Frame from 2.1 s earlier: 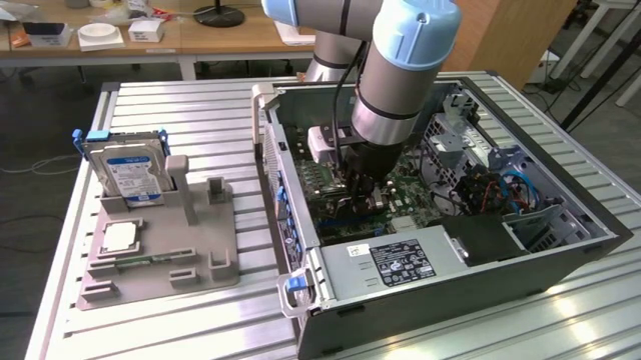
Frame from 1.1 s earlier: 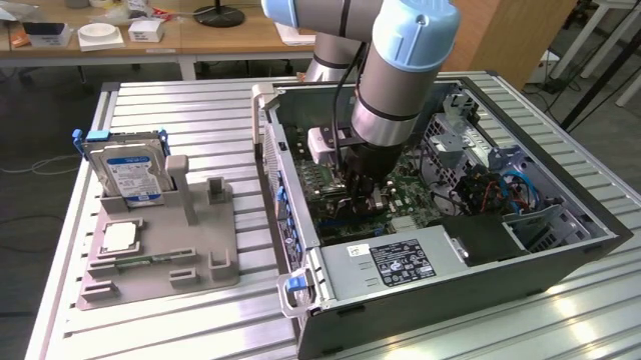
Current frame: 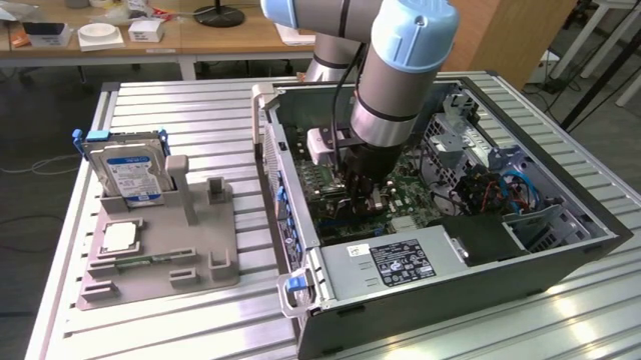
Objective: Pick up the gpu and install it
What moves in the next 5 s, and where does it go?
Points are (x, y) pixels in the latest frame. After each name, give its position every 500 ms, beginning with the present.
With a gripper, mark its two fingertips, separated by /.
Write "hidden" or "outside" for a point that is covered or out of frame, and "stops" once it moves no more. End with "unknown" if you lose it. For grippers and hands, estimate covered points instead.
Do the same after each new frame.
gripper: (347, 206)/(350, 214) (346, 206)/(349, 215) (345, 207)/(349, 215) (345, 207)/(349, 215) (345, 206)/(348, 215) (343, 201)/(350, 220) (342, 196)/(352, 223) (343, 193)/(353, 220) (344, 189)/(354, 216) (346, 184)/(356, 211) (346, 182)/(357, 209)

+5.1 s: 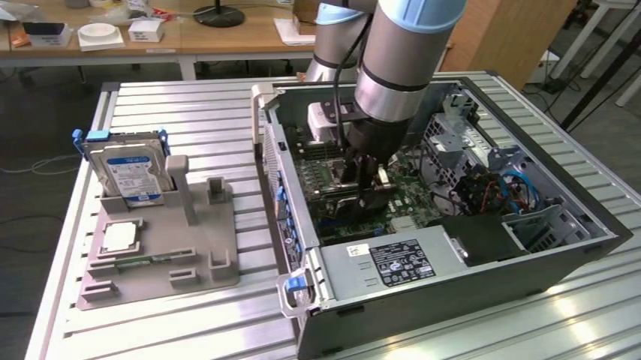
gripper: (347, 181)/(357, 208) (348, 177)/(359, 204) (348, 180)/(357, 202) (350, 185)/(355, 197) (352, 190)/(353, 192) (353, 191)/(353, 191) (353, 191)/(353, 191) (352, 192)/(352, 192) (352, 194)/(352, 194) stops

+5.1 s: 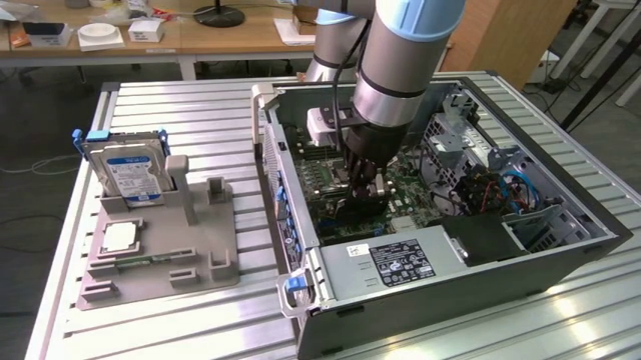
gripper: (350, 198)/(350, 199) (349, 198)/(350, 199) (348, 198)/(349, 199) (348, 196)/(348, 197) (348, 189)/(348, 189) (339, 185)/(340, 185) (325, 186)/(325, 187) (316, 186)/(317, 187) (314, 186)/(314, 186) (312, 186)/(312, 186) (308, 183)/(308, 183)

